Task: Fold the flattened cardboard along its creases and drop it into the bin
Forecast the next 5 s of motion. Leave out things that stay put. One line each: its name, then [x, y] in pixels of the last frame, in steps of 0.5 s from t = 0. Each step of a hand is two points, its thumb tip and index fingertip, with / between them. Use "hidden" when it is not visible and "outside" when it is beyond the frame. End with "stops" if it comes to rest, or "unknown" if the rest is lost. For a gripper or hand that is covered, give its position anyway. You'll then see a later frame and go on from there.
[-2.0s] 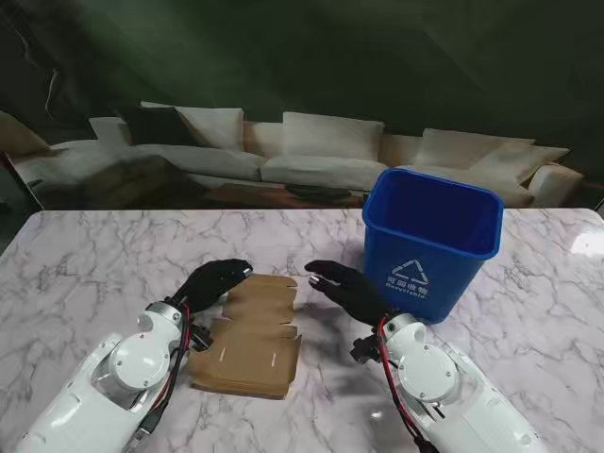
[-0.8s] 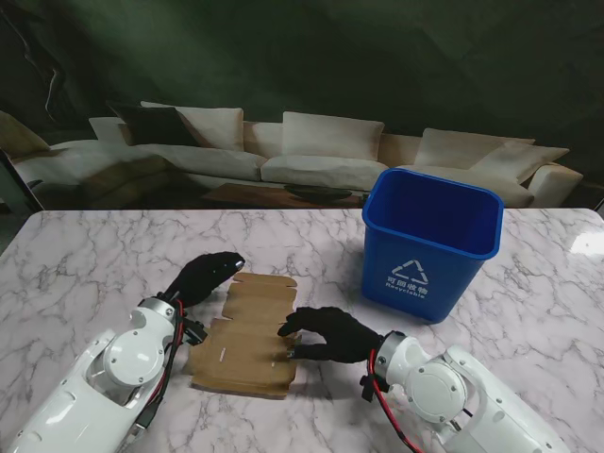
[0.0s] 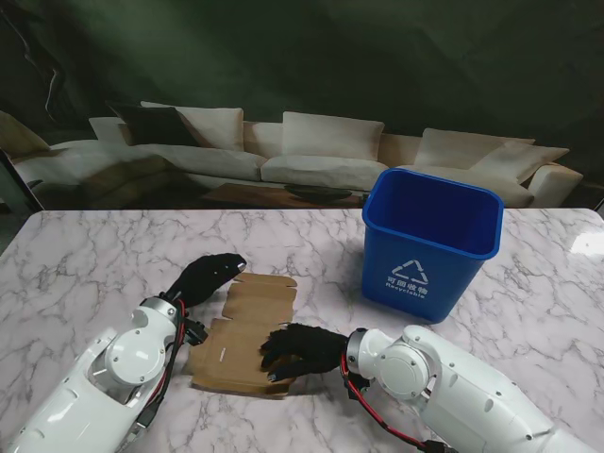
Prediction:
left hand: [243, 266]/[243, 260] [247, 270]/[248, 263] [255, 261]/[254, 255] [264, 269]/[261, 262] [271, 275]/[269, 268] [274, 276]/[272, 268] [276, 281]/[275, 274] [284, 287]/[287, 279] [286, 289]/[291, 281] [278, 292]/[285, 284] [277, 296]/[284, 288]
right hand: [270, 377]/[262, 366] [284, 375]/[279, 368] [286, 372]/[281, 366] [285, 371]/[279, 365] [285, 371]/[279, 365] [285, 371]/[279, 365] [284, 370]/[279, 365] stops

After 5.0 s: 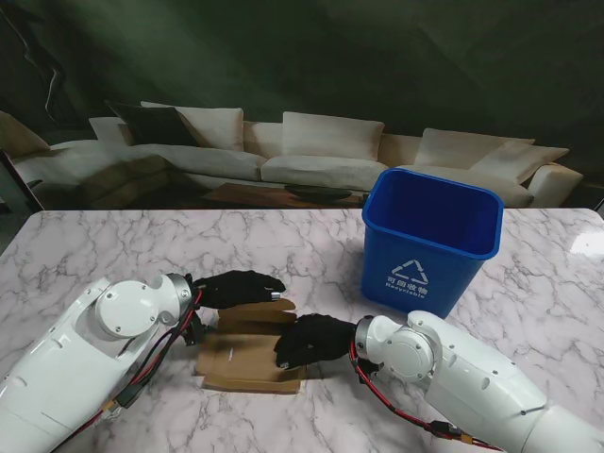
left hand: [277, 296]/[284, 288] [272, 310]/[282, 304] [252, 334]/[256, 337] [245, 345]/[249, 339] [250, 340]/[253, 333] [258, 332]/[259, 325] [259, 330]/[259, 324] [259, 329]/[259, 322] [261, 325]/[259, 326] [262, 321]/[262, 314] [270, 308]/[273, 299]
right hand: [282, 366]/[277, 362] [282, 364]/[277, 360] [282, 363]/[277, 358] [288, 353]/[288, 345] [304, 340]/[300, 330] [277, 390]/[263, 369] [282, 388]/[267, 368] [277, 392]/[259, 368] [273, 401]/[256, 382] [277, 397]/[262, 380] [280, 393]/[265, 377]

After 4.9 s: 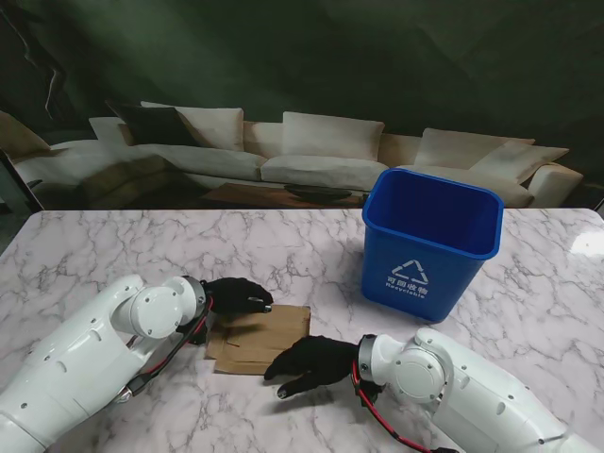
brown flattened cardboard: [259, 339] [259, 338] [258, 338] [256, 337] [255, 337] [256, 338] [259, 337] [254, 324] [244, 296] [254, 286] [262, 284]
left hand: [268, 309]/[272, 300] [277, 304]/[279, 293] [277, 300]/[275, 289] [276, 295]/[269, 287] [272, 303]/[266, 292] [263, 313]/[266, 294] [259, 314]/[262, 293] [251, 302]/[255, 281] [238, 273]/[243, 252] [245, 265]/[250, 243] [251, 266]/[257, 243]
right hand: [280, 394]/[265, 377] [281, 393]/[266, 376] [283, 386]/[270, 370] [285, 382]/[272, 368] [287, 381]/[273, 368] [286, 380]/[273, 367] [292, 368]/[281, 352] [295, 347]/[285, 325] [299, 344]/[295, 335] [290, 339]/[296, 312] [281, 328]/[292, 300]

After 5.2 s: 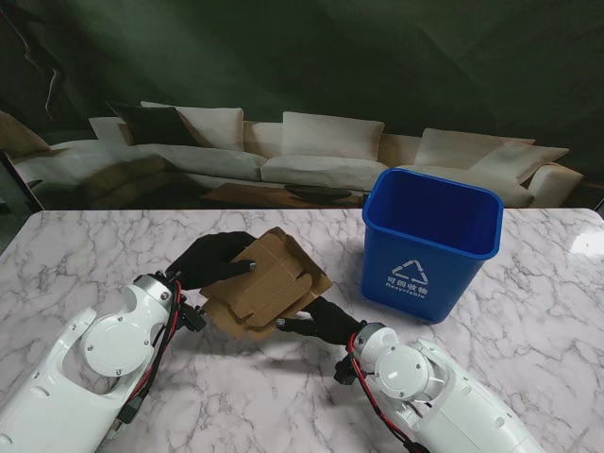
brown flattened cardboard: [265, 284] [270, 285] [276, 286] [282, 283] [297, 255] [347, 204] [411, 181] [421, 186] [420, 196] [427, 238] hidden
left hand: [253, 266]/[260, 243] [257, 266]/[261, 243] [260, 271]/[260, 246] [257, 269]/[255, 241] [246, 263]/[245, 235] [248, 269]/[249, 249] [253, 273]/[255, 254] [254, 274]/[256, 255] [255, 275]/[257, 256] [255, 271]/[258, 252] [256, 260]/[258, 243]
right hand: [278, 324]/[291, 297] [271, 304]/[293, 281] [277, 295]/[301, 271] [285, 286]/[307, 262] [299, 257]/[322, 231] [348, 205]/[374, 176] [411, 183]/[438, 153] [421, 184]/[440, 154] [420, 190]/[429, 159] [403, 187]/[399, 153] [360, 181]/[345, 142]

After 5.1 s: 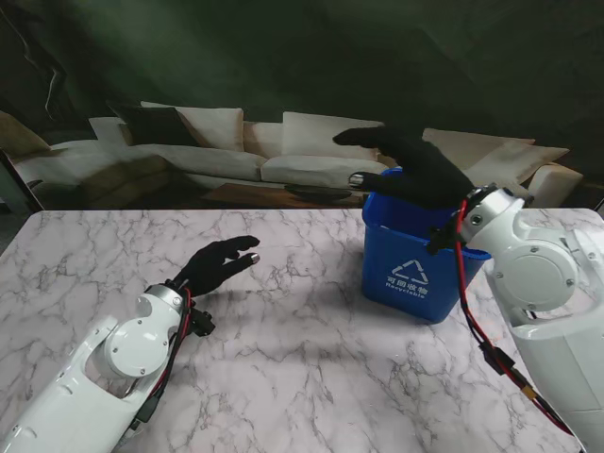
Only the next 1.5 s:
left hand: [257, 258]/[259, 242] [262, 258]/[263, 243] [261, 276]/[261, 266] [260, 279]/[259, 271]
right hand: [351, 179]/[334, 140] [261, 239]/[246, 213] [293, 271]/[291, 256] [320, 275]/[318, 258]

